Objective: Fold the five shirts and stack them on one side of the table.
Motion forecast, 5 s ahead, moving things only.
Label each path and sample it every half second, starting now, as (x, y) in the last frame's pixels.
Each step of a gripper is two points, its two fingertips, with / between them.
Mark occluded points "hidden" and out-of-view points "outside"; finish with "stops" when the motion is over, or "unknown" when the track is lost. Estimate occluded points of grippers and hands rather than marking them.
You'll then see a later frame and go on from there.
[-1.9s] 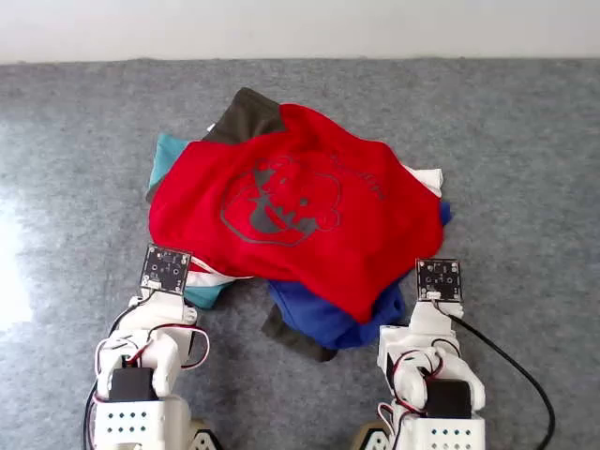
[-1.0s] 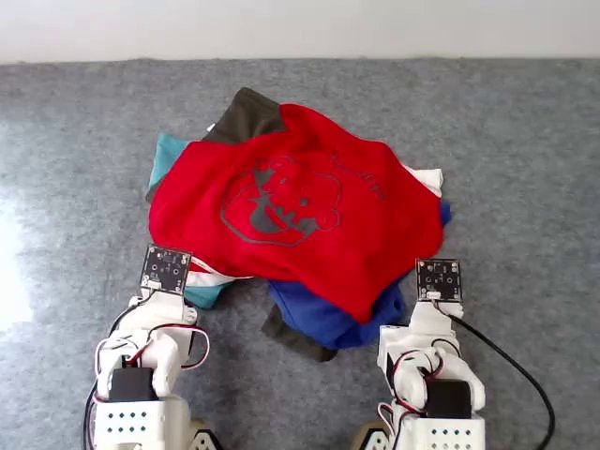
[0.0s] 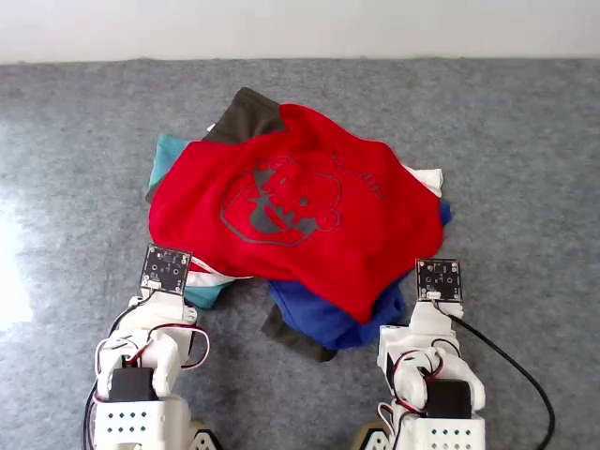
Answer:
red shirt: (297, 208) (297, 208) (297, 208) (297, 208) (297, 208) (259, 198) (221, 188) (71, 229) (15, 277) (15, 292) (22, 299)
royal blue shirt: (330, 261) (330, 261) (330, 261) (330, 261) (330, 261) (306, 252) (281, 244) (121, 261) (57, 274) (51, 276) (51, 276)
left gripper: (155, 323)/(164, 326) (155, 323)/(164, 326) (159, 306)/(170, 309) (150, 240)/(167, 261) (214, 246)/(266, 283) (171, 215)/(203, 239) (129, 184)/(139, 194) outside outside outside outside

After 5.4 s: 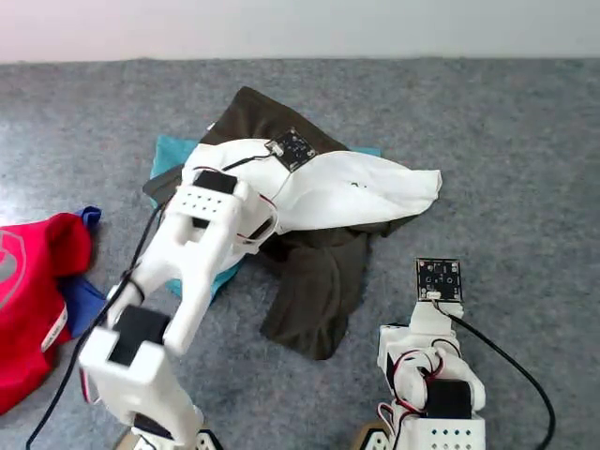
white shirt: (284, 197) (261, 188) (237, 180) (166, 197) (83, 220) (35, 243) (37, 261) stops
dark olive shirt: (286, 211) (283, 207) (281, 202) (280, 202) (280, 202) (280, 202) (280, 202) (280, 202) (282, 186) (157, 156) (51, 168)
left gripper: (234, 223)/(276, 255) (199, 186)/(226, 206) (164, 148)/(177, 158) outside outside outside (139, 198)/(179, 230) (231, 218)/(281, 255) (233, 188)/(258, 205) (104, 144)/(112, 151) outside

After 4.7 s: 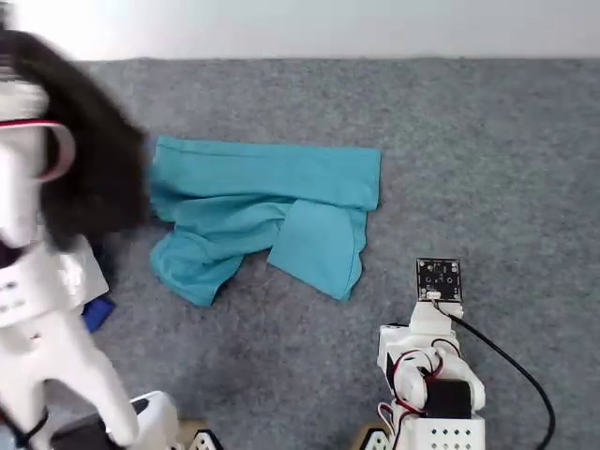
dark olive shirt: (73, 143) (36, 185) (21, 205) (21, 208) (21, 208) (21, 208) (21, 208) (21, 208) (21, 208) (21, 208) hidden
teal shirt: (262, 211) (262, 211) (262, 211) (262, 211) (262, 211) (269, 209) (280, 205) (291, 202) (295, 202) (286, 202) (264, 211)
left gripper: (21, 127)/(28, 133) outside outside (19, 281)/(66, 300) (119, 266)/(165, 290) (215, 250)/(251, 274) (265, 242)/(286, 258) (314, 234)/(321, 242) (328, 240)/(334, 247) (199, 169)/(205, 174) (161, 179)/(167, 185)
right gripper: (422, 330)/(412, 330) (422, 330)/(412, 330) (422, 330)/(412, 330) (422, 330)/(412, 330) (422, 330)/(412, 330) (422, 330)/(412, 330) (422, 330)/(412, 330) (422, 330)/(412, 330) (422, 330)/(412, 330) (422, 330)/(412, 330) (440, 313)/(430, 312)

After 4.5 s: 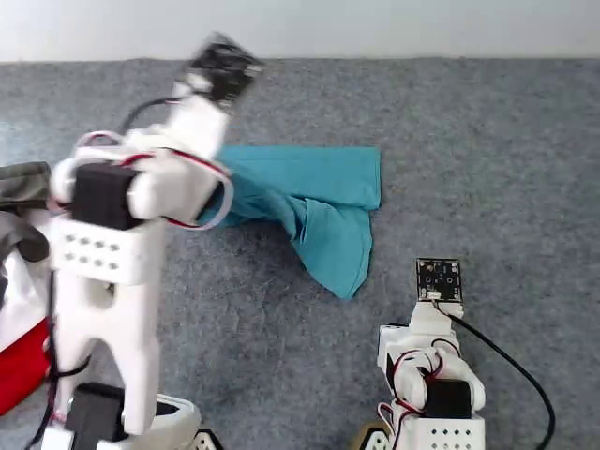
teal shirt: (286, 202) (264, 211) (243, 220) (240, 217) (230, 218) (224, 223) (229, 225) (234, 228) stops
left gripper: (199, 169)/(205, 174) (161, 179)/(167, 185) (124, 188)/(128, 195) (112, 149)/(117, 155) (80, 145)/(84, 152) (66, 195)/(82, 208) (82, 252)/(119, 274) (98, 309)/(156, 340) (183, 262)/(232, 289) (187, 258)/(233, 279) (190, 273)/(228, 288)
right gripper: (422, 330)/(412, 330) (440, 313)/(430, 312) (458, 296)/(448, 294) (465, 291)/(456, 288) stops

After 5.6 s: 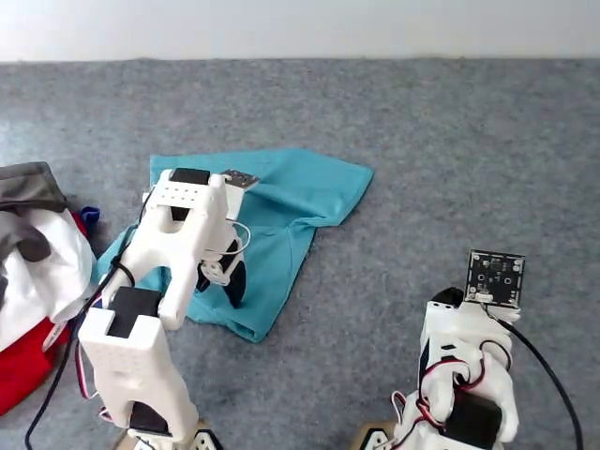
teal shirt: (234, 232) (234, 232) (212, 223) (185, 224) (172, 240) (172, 246) (166, 238) (157, 225) (149, 211) (177, 187) (254, 206)
left gripper: (201, 290)/(235, 306) (201, 290)/(209, 296) (148, 247)/(156, 253) (84, 232)/(91, 238) (59, 261)/(66, 267) (64, 274)/(71, 279) (53, 252)/(61, 257) (36, 215)/(43, 220) (18, 179)/(26, 183) (0, 120)/(4, 127) outside
right gripper: (465, 292)/(456, 289) (465, 292)/(456, 289) (466, 278)/(456, 276) (439, 256)/(428, 256) (346, 237)/(335, 252) (272, 229)/(260, 255) (268, 202)/(257, 226) (296, 164)/(288, 180) (324, 126)/(318, 134) (397, 108)/(390, 116) (555, 131)/(544, 142)

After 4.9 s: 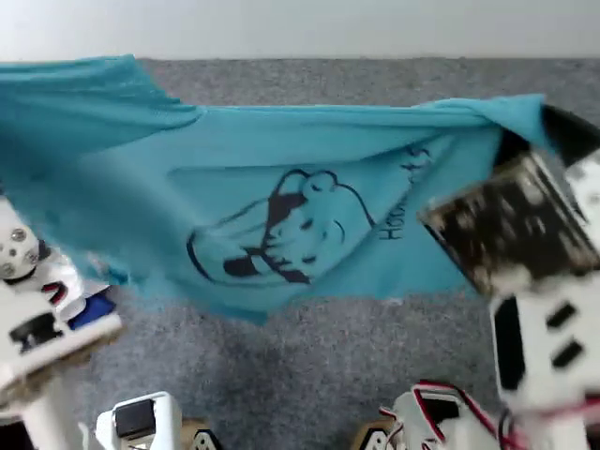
teal shirt: (248, 192) (277, 262) (280, 256) (287, 246) (294, 214) (294, 200) (291, 226) (292, 247) (295, 260) stops
left gripper: outside outside (58, 73)/(67, 79) (119, 62)/(127, 69) (158, 22)/(166, 29) (164, 12)/(172, 19) (181, 111)/(187, 116) (185, 213)/(191, 218) (185, 321)/(191, 325) (182, 328)/(189, 335) (180, 304)/(202, 321)
right gripper: (546, 107)/(534, 118) (591, 229)/(581, 236) (520, 249)/(513, 256) (463, 225)/(458, 231) (449, 137)/(444, 144) (442, 115)/(436, 122) (437, 172)/(431, 178) (436, 213)/(430, 219) (446, 225)/(441, 231) (450, 236)/(442, 244) (476, 211)/(456, 231)

